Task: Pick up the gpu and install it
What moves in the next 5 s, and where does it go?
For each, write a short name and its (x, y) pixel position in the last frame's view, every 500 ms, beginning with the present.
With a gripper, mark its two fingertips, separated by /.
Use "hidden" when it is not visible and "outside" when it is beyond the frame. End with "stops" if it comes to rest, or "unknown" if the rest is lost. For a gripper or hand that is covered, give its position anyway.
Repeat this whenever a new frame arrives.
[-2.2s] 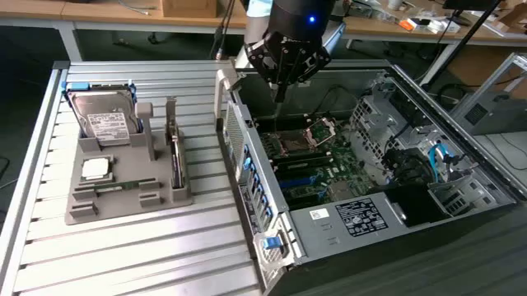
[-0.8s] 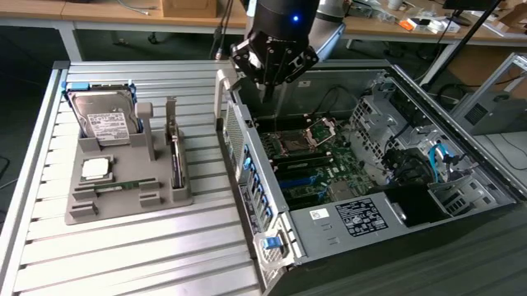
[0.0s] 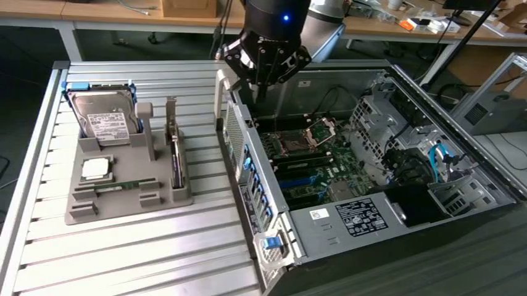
gripper: (258, 99)/(258, 99) (253, 99)/(253, 99) (250, 99)/(250, 99) (247, 99)/(247, 99) (243, 99)/(243, 99) (240, 100)/(239, 100) (236, 100)/(236, 100) (233, 100)/(232, 100) (230, 100)/(230, 100) (227, 100)/(227, 100) (224, 101)/(224, 101)

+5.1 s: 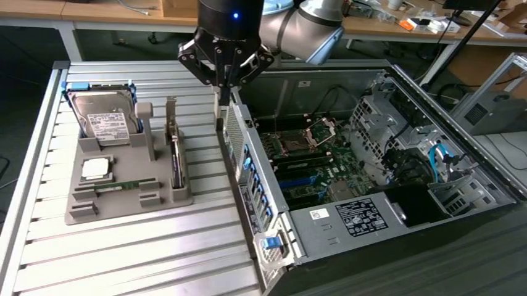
gripper: (223, 101)/(223, 101) (219, 101)/(219, 101) (216, 101)/(216, 101) (213, 101)/(212, 101) (209, 102)/(208, 102) (206, 102)/(205, 102) (202, 102)/(202, 102) (199, 102)/(199, 102) (196, 102)/(196, 102) (193, 103)/(192, 103) (188, 103)/(188, 103)

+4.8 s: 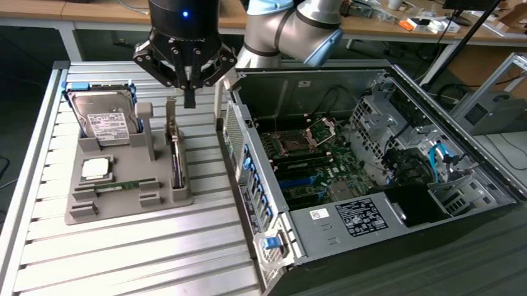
gripper: (190, 103)/(190, 103) (186, 103)/(186, 103) (185, 103)/(185, 103) (185, 103)/(185, 103) (185, 103)/(184, 103) (193, 103)/(176, 103) (198, 102)/(171, 103) (198, 102)/(171, 103) (197, 104)/(171, 104) (197, 111)/(171, 112) (196, 114)/(171, 115)

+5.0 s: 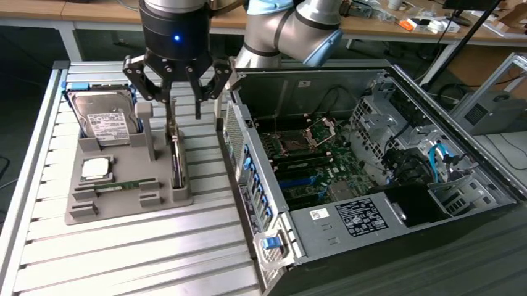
gripper: (196, 114)/(171, 115) (194, 116)/(169, 117) (194, 117)/(169, 118) (193, 119)/(169, 120) (193, 120)/(168, 121) (192, 122)/(168, 123) (192, 123)/(168, 124) (192, 124)/(168, 125) stops

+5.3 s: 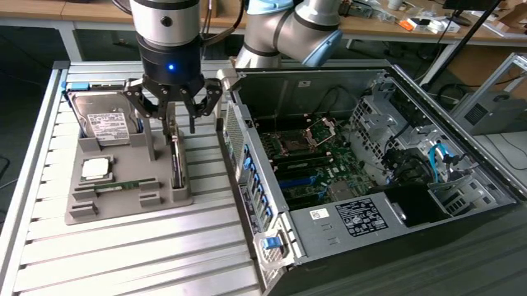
gripper: (191, 128)/(167, 129) (190, 129)/(167, 130) (190, 129)/(167, 130) (190, 130)/(167, 131) (190, 132)/(168, 133) (190, 135)/(167, 136) (188, 137)/(166, 138) (188, 139)/(166, 140) stops

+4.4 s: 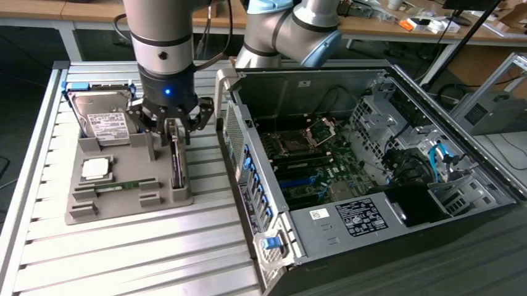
gripper: (186, 140)/(165, 141) (185, 141)/(164, 142) (184, 142)/(163, 143) (184, 144)/(163, 145) (184, 145)/(164, 146) (184, 147)/(164, 148) (184, 147)/(164, 149) (184, 147)/(164, 149) (184, 147)/(164, 149) (179, 148)/(170, 149) (179, 148)/(170, 149)

